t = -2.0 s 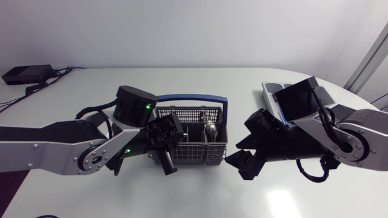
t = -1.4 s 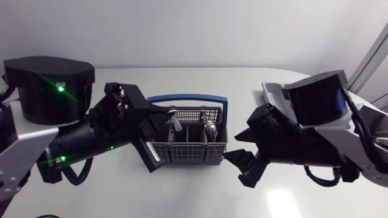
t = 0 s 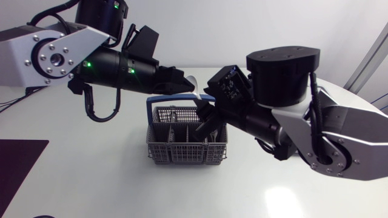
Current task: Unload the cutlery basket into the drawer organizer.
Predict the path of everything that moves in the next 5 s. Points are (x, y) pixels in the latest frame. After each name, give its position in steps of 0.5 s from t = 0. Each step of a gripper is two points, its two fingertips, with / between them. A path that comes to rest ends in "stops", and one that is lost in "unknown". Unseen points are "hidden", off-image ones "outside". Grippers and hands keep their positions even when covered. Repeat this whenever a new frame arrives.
white plastic spoon: (195, 90) (196, 91) (213, 105) (279, 113) (319, 129) (337, 139) hidden hidden hidden hidden hidden
metal spoon: (212, 133) (212, 133) (212, 133) (212, 133) (212, 133) (212, 133) (213, 134) (213, 134) (213, 134) hidden (222, 134)
robot's left gripper: (194, 88)/(195, 88) (195, 88)/(196, 88) (177, 39)/(192, 35) (169, 51)/(188, 58) (186, 97)/(202, 114) (191, 117)/(204, 136) (195, 122)/(207, 141) (208, 126)/(220, 143) (208, 117)/(223, 129) (209, 121)/(220, 129) (218, 129)/(225, 134)
robot's right gripper: (193, 101)/(205, 91) (196, 99)/(197, 97) (204, 111)/(204, 111) (274, 108)/(274, 108) (315, 134)/(315, 134) (333, 146)/(333, 145) (327, 142)/(327, 134) (304, 145)/(309, 130) (283, 160)/(291, 143) (278, 165)/(286, 146) (276, 168)/(284, 149)

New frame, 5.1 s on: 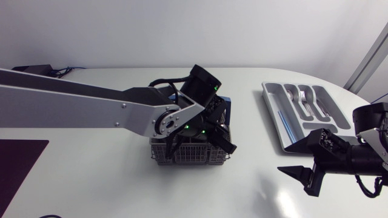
metal spoon: (222, 134) hidden (225, 120) (232, 117) (238, 132) (251, 134) (285, 131) (319, 131) (339, 135) (339, 139) (335, 145)
robot's left gripper: (220, 131)/(227, 136) (227, 135)/(229, 136) (233, 111)/(234, 111) (239, 116)/(240, 116) (248, 131)/(249, 132) (248, 131)/(249, 132) (212, 93)/(231, 107) (212, 106)/(228, 127) (212, 108)/(225, 132) (217, 112)/(221, 139) (221, 114)/(217, 139)
robot's right gripper: (276, 170)/(284, 151) (274, 172)/(282, 152) (272, 171)/(280, 150) (254, 149)/(263, 124) (230, 148)/(236, 128) (230, 142)/(231, 140) (264, 143)/(264, 143) (317, 130)/(317, 130) (337, 136)/(337, 136) (337, 142)/(339, 141) (333, 147)/(349, 136)

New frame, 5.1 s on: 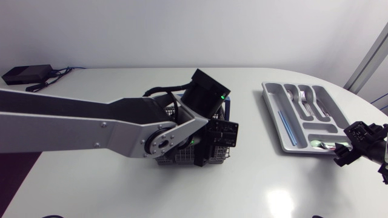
grey cutlery basket with blue handle: (190, 132) (190, 132) (190, 132) (190, 132) (190, 132) (190, 132) (194, 133) (197, 134) stops
robot's left gripper: (222, 113)/(218, 138) (229, 118)/(224, 132) (226, 120)/(221, 128) (221, 119)/(220, 122) (223, 118)/(219, 125) (224, 121)/(222, 126) (222, 127)/(221, 128) (226, 108)/(225, 109) (230, 91)/(229, 91) (240, 102)/(240, 102) (248, 109)/(248, 109)
robot's right gripper: (334, 146)/(352, 135) (329, 141)/(351, 128) (326, 142)/(347, 128) (323, 144)/(344, 130) (323, 144)/(343, 130) (322, 145)/(343, 131) (322, 146)/(342, 131) (315, 147)/(336, 132) (289, 143)/(309, 126) (257, 142)/(277, 123) (250, 129)/(262, 117)

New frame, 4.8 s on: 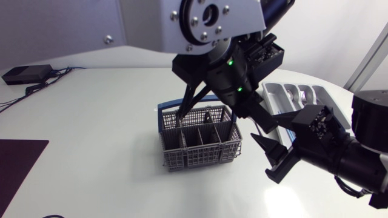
metal spoon: (256, 124) (256, 124) (255, 131) (283, 137) (316, 139) (330, 139) (336, 145) (337, 146) hidden hidden (337, 146)
grey cutlery basket with blue handle: (199, 134) (199, 134) (199, 134) (199, 134) (199, 134) (199, 134) (199, 134) (199, 134) (198, 134) (190, 130) (186, 125)
robot's left gripper: (247, 108)/(248, 108) (247, 107)/(247, 108) (241, 105)/(250, 111) (197, 41)/(229, 54) (150, 57)/(180, 73) (129, 76)/(157, 90) (125, 88)/(152, 102) (123, 109)/(147, 124) (138, 134)/(157, 153) (133, 128)/(151, 146) (130, 125)/(148, 142)
robot's right gripper: (250, 136)/(266, 119) (251, 127)/(255, 122) (251, 132)/(251, 132) (275, 136)/(275, 135) (307, 141)/(307, 140) (328, 140)/(329, 139) (330, 144)/(331, 138) (300, 134)/(307, 119) (246, 139)/(254, 124) (226, 142)/(235, 127) (221, 138)/(230, 124)

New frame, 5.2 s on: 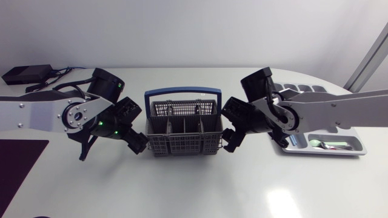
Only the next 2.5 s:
robot's left gripper: (130, 125)/(148, 142) (129, 123)/(148, 140) (110, 113)/(131, 127) (79, 93)/(108, 108) (55, 87)/(92, 99) (49, 118)/(85, 124)
robot's right gripper: (221, 135)/(230, 122) (222, 136)/(231, 122) (235, 137)/(248, 118) (276, 121)/(302, 101) (306, 123)/(345, 109) (306, 132)/(343, 129)

